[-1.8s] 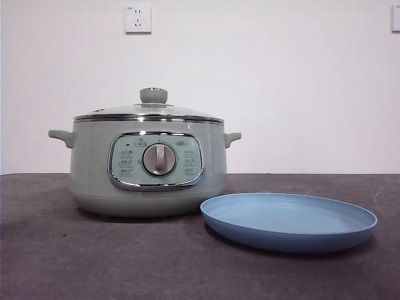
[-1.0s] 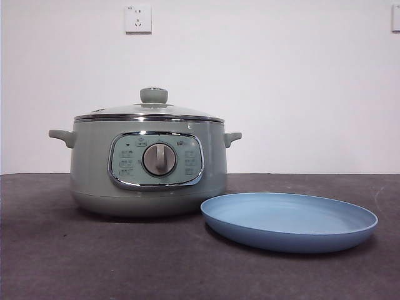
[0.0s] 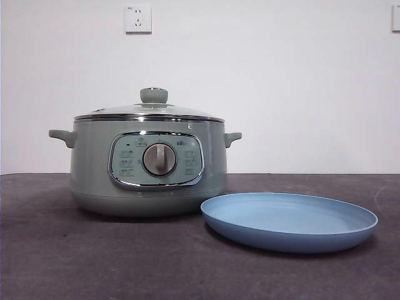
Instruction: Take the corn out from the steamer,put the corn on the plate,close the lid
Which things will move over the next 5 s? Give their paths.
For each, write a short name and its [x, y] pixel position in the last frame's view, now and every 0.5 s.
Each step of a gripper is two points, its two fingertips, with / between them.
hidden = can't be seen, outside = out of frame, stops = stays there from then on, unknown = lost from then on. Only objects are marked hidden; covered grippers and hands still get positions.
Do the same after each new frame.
glass lid with knob: [149, 110] [149, 110] [149, 110] [149, 110] [149, 110] [149, 110] [149, 110] [149, 110] [149, 110] [152, 100] [147, 80]
left gripper: outside outside outside [103, 47]/[141, 27] [126, 80]/[163, 67] [135, 98]/[173, 89] [139, 102]/[174, 98] [145, 102]/[171, 102] [149, 102]/[169, 101] [150, 90]/[170, 88] [144, 67]/[165, 65]

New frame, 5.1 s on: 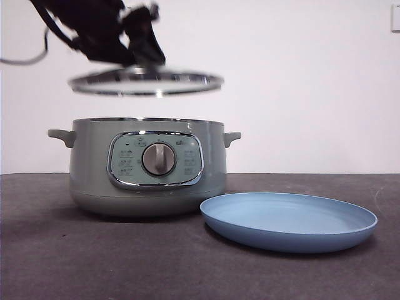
glass lid with knob: [146, 77] [104, 26] [67, 2] [46, 1] [24, 0] [9, 0] [10, 0] [11, 0] [11, 0] [12, 0] [25, 0]
yellow corn cob: hidden hidden hidden hidden hidden hidden hidden hidden hidden [186, 47] [256, 8]
right gripper: outside outside [272, 0]/[312, 9] [234, 2]/[276, 33] [178, 34]/[225, 68] [140, 62]/[188, 86] [130, 131]/[179, 141] [127, 156]/[173, 162] [130, 166]/[168, 171] [160, 67]/[187, 67] [232, 14]/[254, 20]

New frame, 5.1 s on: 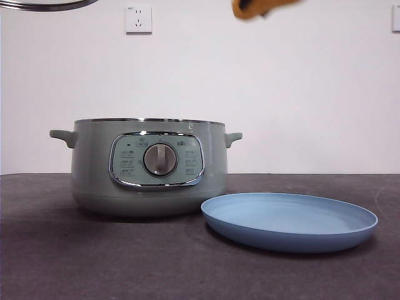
glass lid with knob: [26, 0] [41, 0] [53, 1] [76, 7] [103, 23] [137, 72] [145, 102] [147, 108] [149, 109] stops
yellow corn cob: [266, 2] [296, 146] [300, 207] [302, 210] stops
left gripper: outside outside outside outside [114, 11]/[136, 9] [136, 56]/[157, 54] [143, 92]/[164, 91] [146, 99]/[166, 99] [147, 101]/[167, 101] [148, 102]/[168, 101] [135, 96]/[170, 93]
right gripper: [242, 9]/[263, 16] [263, 152]/[294, 149] [266, 209]/[298, 207] [259, 212]/[303, 210] [270, 133]/[323, 143] outside outside outside outside outside outside

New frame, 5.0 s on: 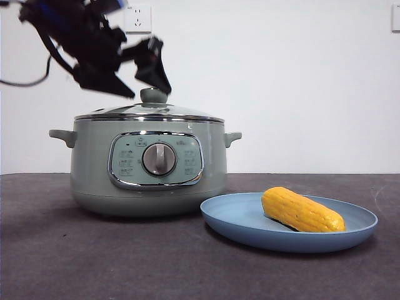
left gripper: [134, 96]/[170, 92] [76, 11]/[112, 0] outside outside outside outside outside outside outside outside outside

